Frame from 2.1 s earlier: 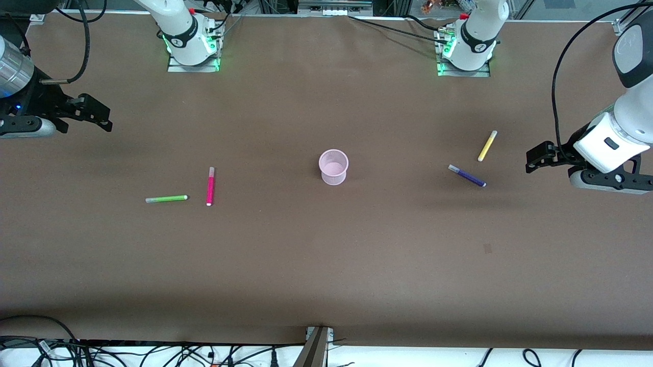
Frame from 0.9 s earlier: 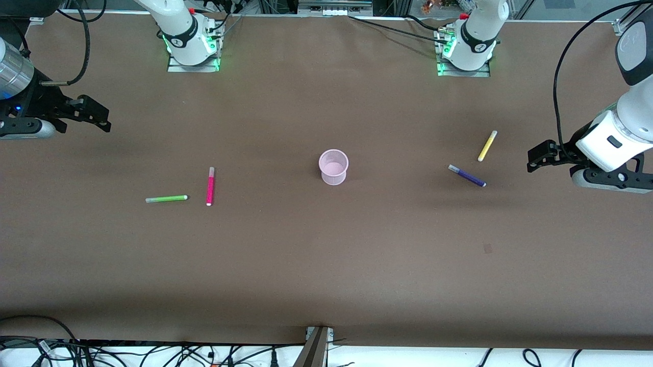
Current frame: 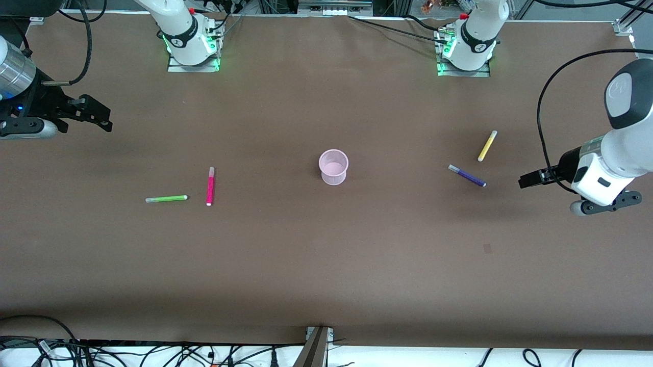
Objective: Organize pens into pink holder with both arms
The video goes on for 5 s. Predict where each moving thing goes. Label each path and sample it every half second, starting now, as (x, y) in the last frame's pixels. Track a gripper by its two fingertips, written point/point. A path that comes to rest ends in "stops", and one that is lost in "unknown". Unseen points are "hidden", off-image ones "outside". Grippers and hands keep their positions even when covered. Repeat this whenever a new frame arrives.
robot's left gripper: (521, 184)/(553, 177) (519, 187)/(545, 170) (505, 188)/(524, 166) (501, 176)/(527, 167) (487, 185)/(505, 170) (477, 187)/(490, 168) (475, 188)/(487, 167) (474, 192)/(484, 172) (471, 190)/(480, 173) (474, 188)/(479, 179) (476, 192)/(478, 188)
robot's right gripper: (69, 129)/(109, 128) (69, 129)/(109, 128) (69, 129)/(110, 128) (69, 129)/(110, 128) (69, 129)/(110, 128) (70, 129)/(110, 128) (81, 135)/(120, 134) (141, 162)/(174, 157) (178, 180)/(206, 177) (191, 190)/(215, 188) (197, 193)/(215, 191)

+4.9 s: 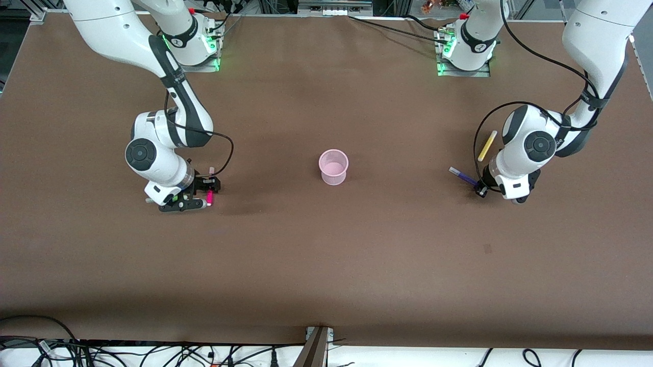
purple pen: (467, 178) (456, 190) (407, 179) (370, 169) (351, 171) (344, 170) (340, 169) stops
pink pen: (210, 187) (210, 187) (210, 187) (210, 187) (210, 187) (210, 190) (208, 194) (209, 195) (210, 196) (210, 196) (229, 189)
robot's left gripper: (476, 189)/(478, 185) (467, 201)/(470, 197) (414, 191)/(418, 187) (377, 181)/(381, 177) (357, 183)/(362, 180) (350, 181)/(355, 179) (345, 180)/(350, 177) (344, 180)/(348, 177) (341, 178)/(347, 175) (338, 187)/(362, 174) (388, 208)/(415, 191)
robot's right gripper: (195, 193)/(215, 191) (200, 194)/(213, 192) (201, 194)/(212, 192) (203, 193)/(213, 192) (206, 193)/(211, 193) (206, 196)/(211, 195) (204, 200)/(209, 199) (206, 200)/(210, 200) (206, 201)/(211, 200) (207, 201)/(212, 200) (224, 194)/(229, 193)

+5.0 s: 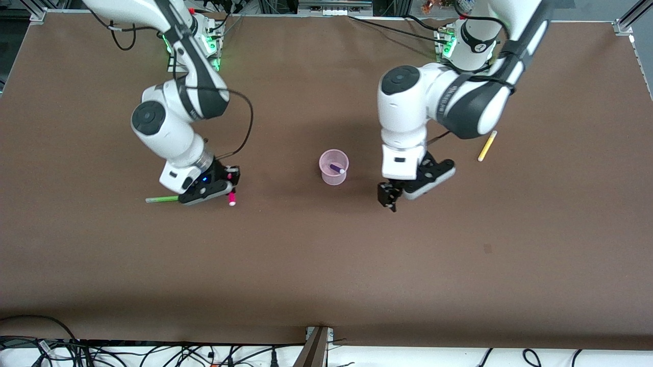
pink pen: (231, 189) (268, 174) (312, 160) (329, 161) (333, 165) stops
robot's left gripper: (391, 209)/(419, 192) (445, 208)/(479, 195) (495, 195)/(534, 194) (538, 185)/(580, 186) (543, 183)/(586, 183) (533, 181)/(572, 181) (543, 180)/(582, 179) (547, 176)/(586, 176) (548, 174)/(588, 174) (539, 173)/(579, 174) (535, 172)/(575, 174)
robot's right gripper: (226, 193)/(231, 192) (269, 177)/(275, 174) (320, 159)/(325, 156) (332, 172)/(336, 168) (334, 174)/(338, 171) (336, 177)/(340, 174) (337, 176)/(341, 173) (334, 179)/(343, 172) (320, 185)/(345, 168) (303, 194)/(331, 180) (249, 191)/(281, 179)

